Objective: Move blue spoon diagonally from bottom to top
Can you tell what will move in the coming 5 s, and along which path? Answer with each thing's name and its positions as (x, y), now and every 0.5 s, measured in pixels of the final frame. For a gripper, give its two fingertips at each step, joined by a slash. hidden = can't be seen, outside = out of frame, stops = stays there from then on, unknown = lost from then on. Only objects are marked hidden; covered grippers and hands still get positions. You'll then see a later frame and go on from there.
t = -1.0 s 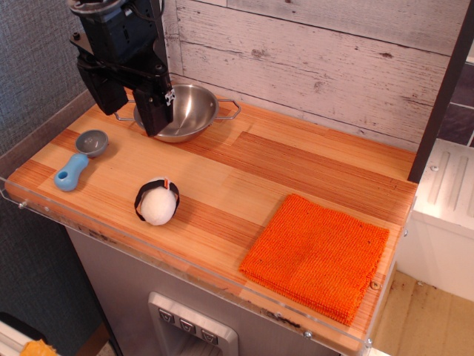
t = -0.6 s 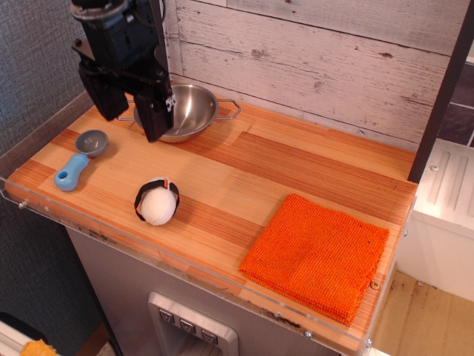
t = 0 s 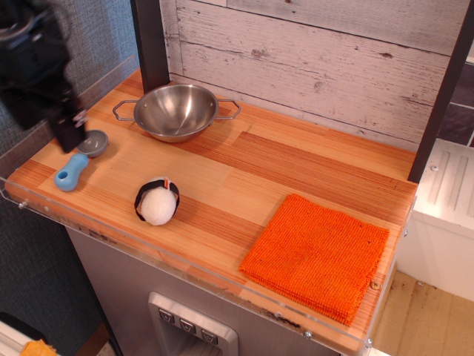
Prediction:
blue-handled spoon with gray scoop: (81, 159) (82, 159) (87, 156) (88, 155) (88, 155) (80, 125) (72, 96) (176, 113) (281, 131) (296, 150) (301, 163)
black robot gripper: (27, 127)/(68, 151) (4, 158)/(45, 177) (19, 168)/(61, 182) (31, 162)/(75, 176) (45, 167)/(89, 181) (46, 143)/(81, 154) (46, 119)/(73, 126) (151, 136)/(178, 144) (256, 154)/(284, 162) (266, 168)/(299, 180) (263, 176)/(306, 193)

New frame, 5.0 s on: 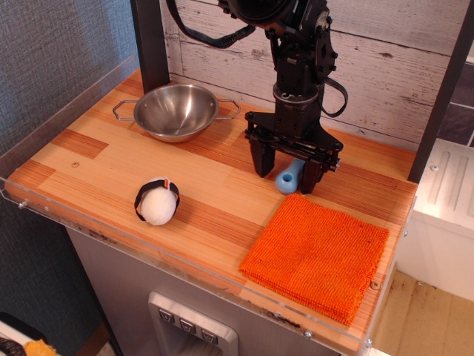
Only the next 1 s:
black robot gripper: (263, 176)/(306, 193) (225, 139)/(272, 158) (168, 105)/(218, 124)

